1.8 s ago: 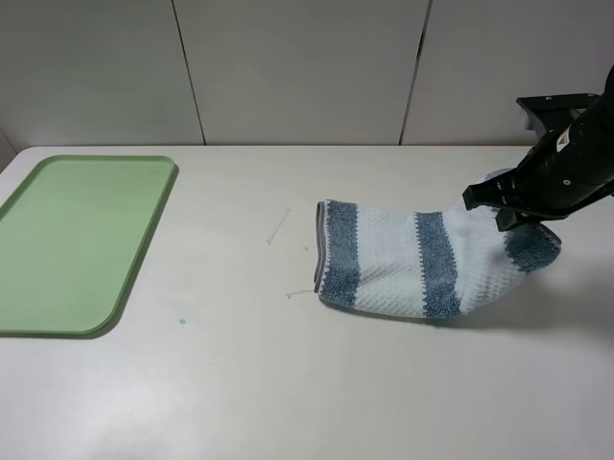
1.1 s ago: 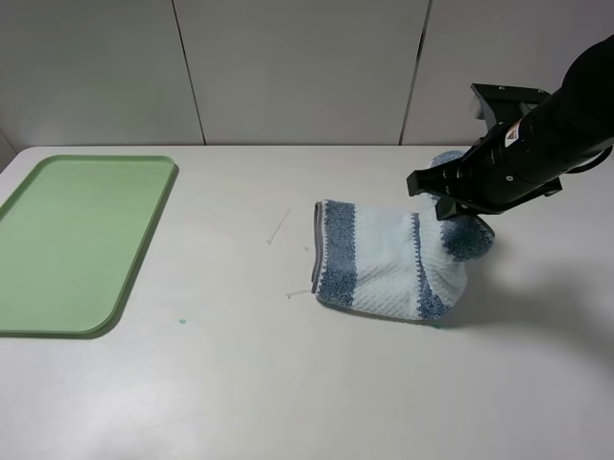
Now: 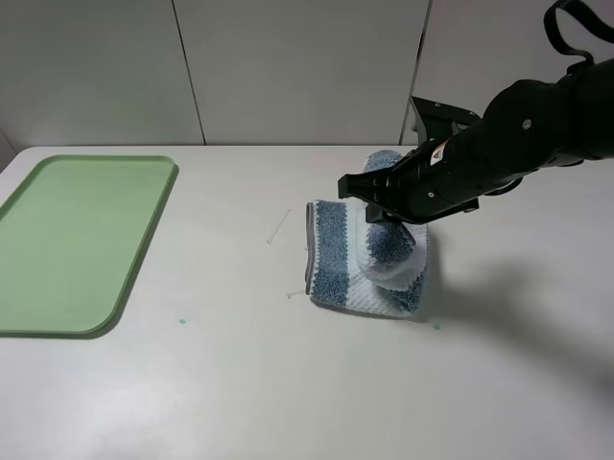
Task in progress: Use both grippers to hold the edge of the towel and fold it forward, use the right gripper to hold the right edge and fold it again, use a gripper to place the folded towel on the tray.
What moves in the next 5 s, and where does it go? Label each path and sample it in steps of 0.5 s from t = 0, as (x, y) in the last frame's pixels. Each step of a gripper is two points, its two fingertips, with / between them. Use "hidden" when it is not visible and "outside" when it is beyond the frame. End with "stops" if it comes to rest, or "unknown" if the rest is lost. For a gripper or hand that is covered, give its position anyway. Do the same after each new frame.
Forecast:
right gripper: (340, 183)/(341, 195) (324, 198)/(325, 211) (319, 201)/(322, 218) (311, 197)/(312, 223) (293, 187)/(295, 204) (329, 193)/(335, 209) (413, 206)/(420, 222) (519, 226)/(526, 242) outside outside outside

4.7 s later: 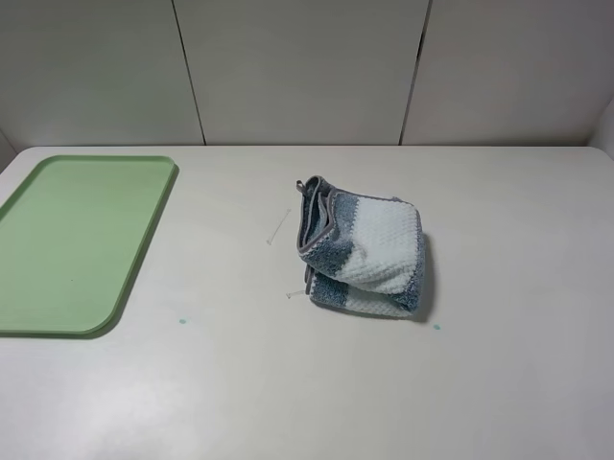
left gripper: outside outside outside outside outside outside (31, 218)/(28, 234) (140, 195)/(138, 210) (256, 180)/(255, 193) (303, 182)/(302, 206) (336, 201)/(335, 232)

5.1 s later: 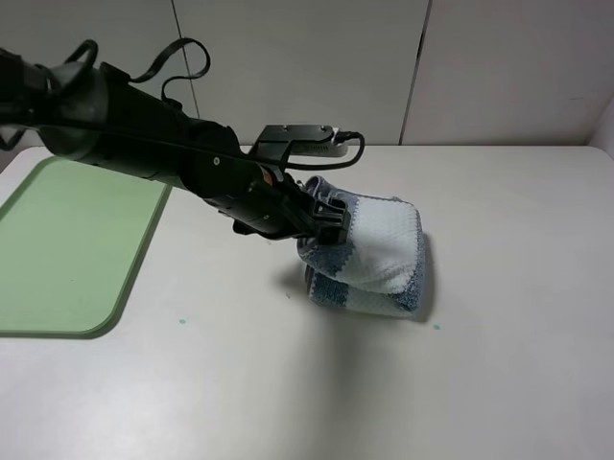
blue and white striped towel: (362, 250) (364, 252) (367, 255) (369, 256) (370, 256) (369, 255) (367, 254) (337, 250) (307, 246) (247, 223) (197, 208)
left gripper: (342, 207)/(342, 240) (353, 228)/(349, 263) (361, 245)/(354, 281) (364, 249)/(357, 284) (366, 254)/(359, 285) (371, 261)/(366, 282) (377, 268)/(373, 280) (345, 260)/(341, 272) (313, 251)/(310, 263) (254, 216)/(251, 228) (207, 193)/(203, 207)

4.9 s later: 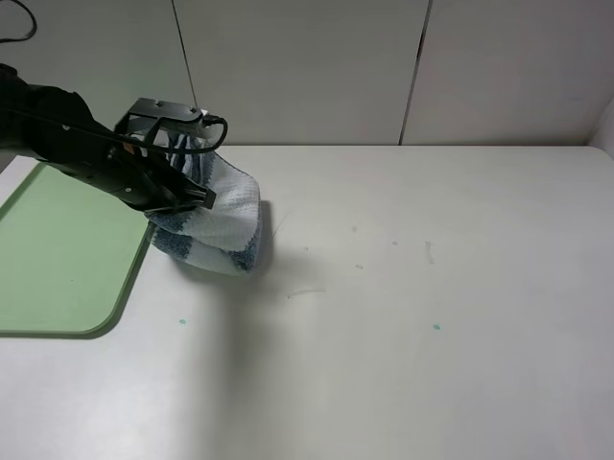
blue and white striped towel: (205, 209) (156, 202) (99, 186) (85, 205) (78, 228) (71, 244) (67, 258) (66, 262) (63, 263) stops
left gripper: (215, 195)/(211, 208) (166, 185)/(162, 198) (112, 160)/(109, 175) (94, 191)/(91, 206) (84, 228)/(81, 242) (76, 249)/(72, 263) (66, 258)/(65, 279) (56, 243)/(56, 277) (40, 222)/(45, 250) (25, 209)/(30, 229) outside

